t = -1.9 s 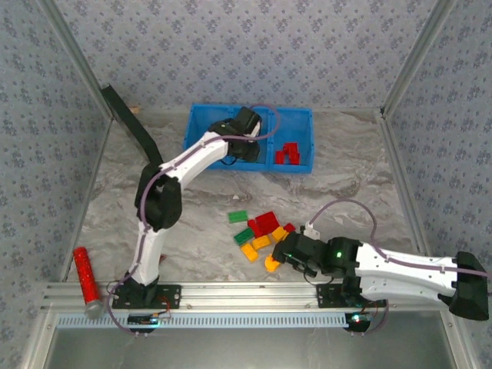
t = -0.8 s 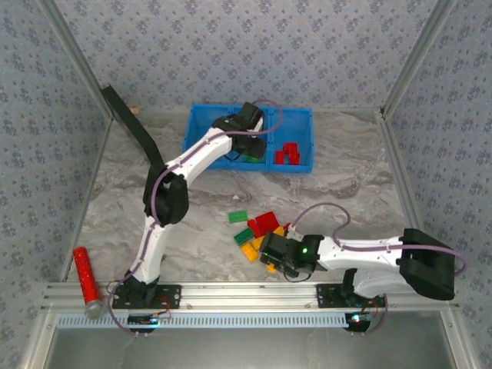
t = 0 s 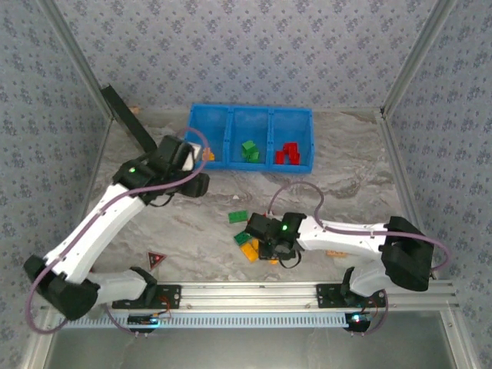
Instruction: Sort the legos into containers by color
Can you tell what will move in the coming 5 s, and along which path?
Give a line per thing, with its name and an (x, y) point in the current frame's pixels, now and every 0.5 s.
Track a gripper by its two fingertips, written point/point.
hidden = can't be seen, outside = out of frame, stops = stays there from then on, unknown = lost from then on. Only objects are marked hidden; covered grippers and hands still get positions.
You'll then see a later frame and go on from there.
rounded orange lego: (274, 257) hidden hidden hidden hidden hidden (207, 131) stops
long orange lego brick: (249, 252) (249, 252) (249, 252) (249, 252) (249, 252) (249, 252) (249, 252) (249, 252) (249, 253) (247, 254) (234, 257)
robot's left gripper: (184, 178)/(203, 182) (164, 204)/(184, 206) (169, 230)/(188, 228) (179, 230)/(196, 225) (186, 230)/(204, 226) (214, 231)/(233, 232) (227, 249)/(248, 248) (238, 254)/(258, 250) (240, 256)/(260, 252) (238, 257)/(252, 253) (233, 257)/(242, 255)
robot's right gripper: (266, 253)/(277, 253) (239, 175)/(250, 172) (198, 142)/(205, 136) (205, 146)/(212, 139) (203, 148)/(215, 134) (215, 137)/(231, 122) (275, 154)/(300, 145) (299, 192)/(323, 194) (299, 191)/(322, 194) (299, 195)/(321, 198) (298, 209)/(317, 214)

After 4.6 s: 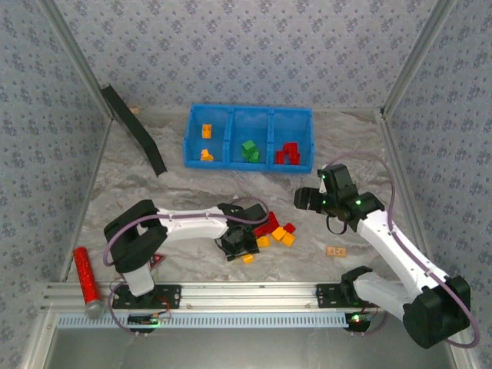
long orange lego brick: (246, 254) (231, 258) (220, 219) (210, 180) (203, 151) (204, 149) hidden (204, 142) stops
small orange lego brick: (288, 239) (288, 239) (288, 240) (287, 240) (286, 241) (286, 241) (291, 244) (292, 246) (293, 247) (274, 222) hidden
robot's left gripper: (237, 257)/(251, 254) (226, 257)/(236, 255) (204, 192)/(213, 190) (193, 154)/(202, 152) (196, 150)/(204, 148) (198, 150)/(207, 148) (198, 148)/(212, 145) (203, 132)/(219, 129) (201, 131)/(218, 128) (189, 141)/(207, 139) (159, 184)/(179, 182)
robot's right gripper: (299, 198)/(320, 202) (296, 214)/(315, 218) (287, 228)/(306, 234) (285, 232)/(302, 239) (283, 235)/(300, 241) (283, 234)/(295, 238) (288, 238)/(297, 241) (287, 240)/(301, 243) (288, 241)/(299, 244) (280, 238)/(289, 238) (239, 173)/(248, 171)

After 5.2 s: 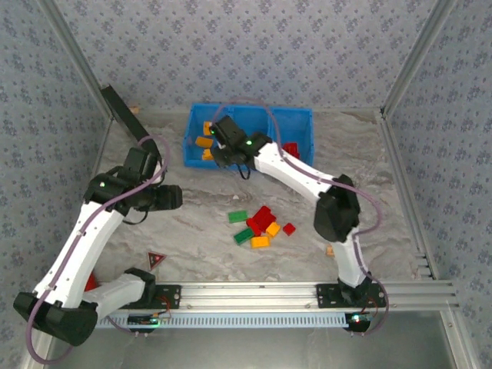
robot's left gripper: (156, 200)/(177, 198) (154, 214)/(175, 211) (155, 215)/(176, 212) (172, 216)/(193, 216) (228, 239)/(245, 251) (245, 250)/(261, 261) (244, 246)/(260, 256) (250, 237)/(266, 247) (250, 233)/(264, 245) (252, 239)/(262, 255) (255, 234)/(265, 250)
robot's right gripper: (221, 156)/(229, 152) (201, 149)/(208, 144) (205, 145)/(215, 137) (206, 146)/(219, 134) (244, 138)/(264, 129) (302, 170)/(323, 169) (307, 176)/(328, 177) (308, 176)/(331, 178) (311, 176)/(334, 177) (312, 176)/(336, 178) (315, 180)/(338, 182)

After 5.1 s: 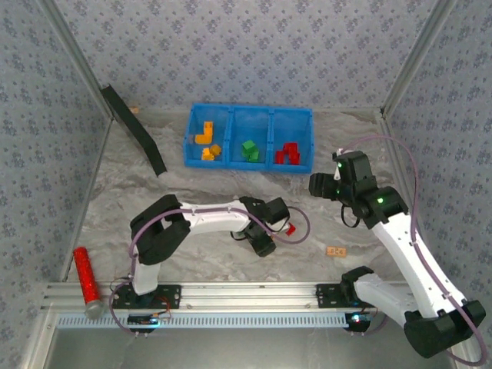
robot's left gripper: (257, 237)/(265, 250) (251, 244)/(256, 250) (214, 163)/(222, 164) (206, 139)/(213, 139) (206, 139)/(215, 139) (203, 139)/(217, 138) (188, 121)/(205, 121) (164, 171)/(183, 171) (156, 205)/(176, 205) (160, 214)/(179, 213) (164, 217)/(183, 216)
robot's right gripper: (316, 181)/(339, 183) (311, 192)/(333, 195) (280, 217)/(301, 214) (263, 224)/(284, 216) (264, 230)/(283, 220) (265, 233)/(281, 225) (266, 235)/(275, 229) (247, 198)/(257, 193) (205, 150)/(213, 143) (203, 148)/(210, 141) (203, 143)/(215, 131)

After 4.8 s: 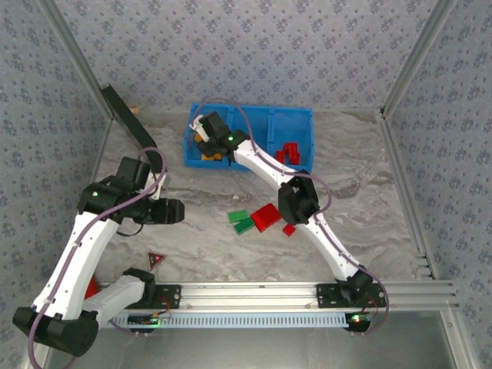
dark green lego brick: (244, 226) (244, 226) (244, 226) (244, 226) (244, 228) (244, 230) hidden hidden (238, 155) stops
robot's left gripper: (162, 216)/(181, 215) (180, 219)/(199, 221) (217, 225)/(234, 233) (233, 223)/(249, 232) (239, 228)/(253, 236) (242, 232)/(248, 235) (247, 161)/(253, 162) (248, 152)/(254, 153) (242, 149)/(256, 151) (228, 115)/(244, 115) (184, 139)/(203, 139)
robot's right gripper: (205, 145)/(215, 135) (206, 144)/(219, 131) (254, 149)/(278, 137) (293, 189)/(321, 183) (302, 199)/(331, 196) (306, 204)/(336, 204) (292, 215)/(318, 219) (278, 215)/(301, 215) (259, 218)/(277, 199) (242, 232)/(246, 206) (234, 225)/(234, 202)

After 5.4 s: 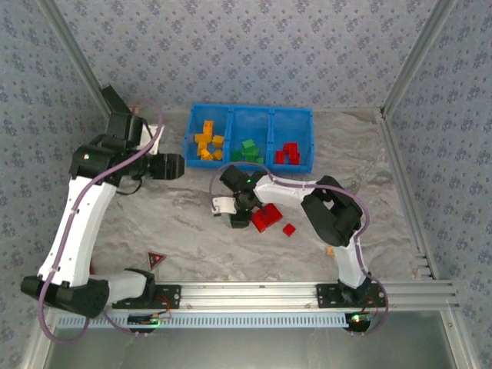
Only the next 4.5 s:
long green lego brick: (238, 218) hidden hidden hidden (242, 147) stops
long red lego brick: (258, 222) (258, 222) (258, 222) (258, 222) (258, 222) (258, 222) (256, 222) (247, 223) (237, 223) (228, 223)
long red lego brick: (271, 218) (271, 218) (271, 218) (271, 218) (271, 218) (271, 218) (270, 218) (263, 219) (261, 221) (266, 224)
small green lego brick: (248, 145) (248, 145) hidden hidden hidden (247, 128) stops
long green lego brick: (250, 153) (250, 153) hidden hidden hidden (252, 141) stops
robot's left gripper: (159, 166)/(181, 167) (152, 190)/(174, 191) (170, 218)/(190, 218) (206, 236)/(226, 233) (235, 232)/(253, 227) (245, 229)/(263, 224) (249, 227)/(264, 223) (245, 227)/(254, 224) (238, 225)/(243, 224) (226, 222)/(232, 221)
robot's right gripper: (236, 223)/(235, 212) (241, 189)/(242, 183) (236, 148)/(238, 142) (237, 147)/(240, 136) (247, 144)/(253, 127) (270, 154)/(289, 141) (281, 174)/(302, 164) (286, 174)/(308, 165) (290, 200)/(312, 196) (277, 214)/(297, 216)

